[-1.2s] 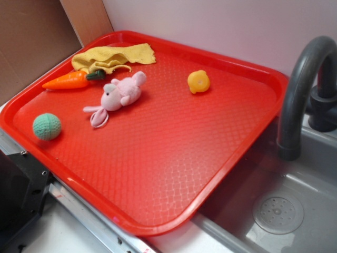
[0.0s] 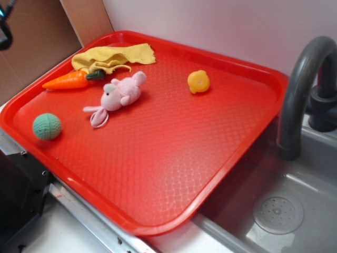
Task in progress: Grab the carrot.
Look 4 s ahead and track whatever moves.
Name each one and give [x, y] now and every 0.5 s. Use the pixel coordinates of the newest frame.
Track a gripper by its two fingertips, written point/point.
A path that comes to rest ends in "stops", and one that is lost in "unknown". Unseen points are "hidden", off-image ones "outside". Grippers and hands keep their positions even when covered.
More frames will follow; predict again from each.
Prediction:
orange toy carrot: [74, 80] [74, 80] [74, 80] [74, 80] [74, 80] [74, 80] [63, 65] [39, 30] [25, 8]
black robot gripper: [4, 48]/[1, 22] [34, 62]/[34, 34] [53, 79]/[59, 49] [59, 93]/[67, 65] [65, 101]/[74, 73] [67, 100]/[76, 74] [63, 82]/[68, 62] [58, 41]/[56, 26] [54, 16]/[50, 4]

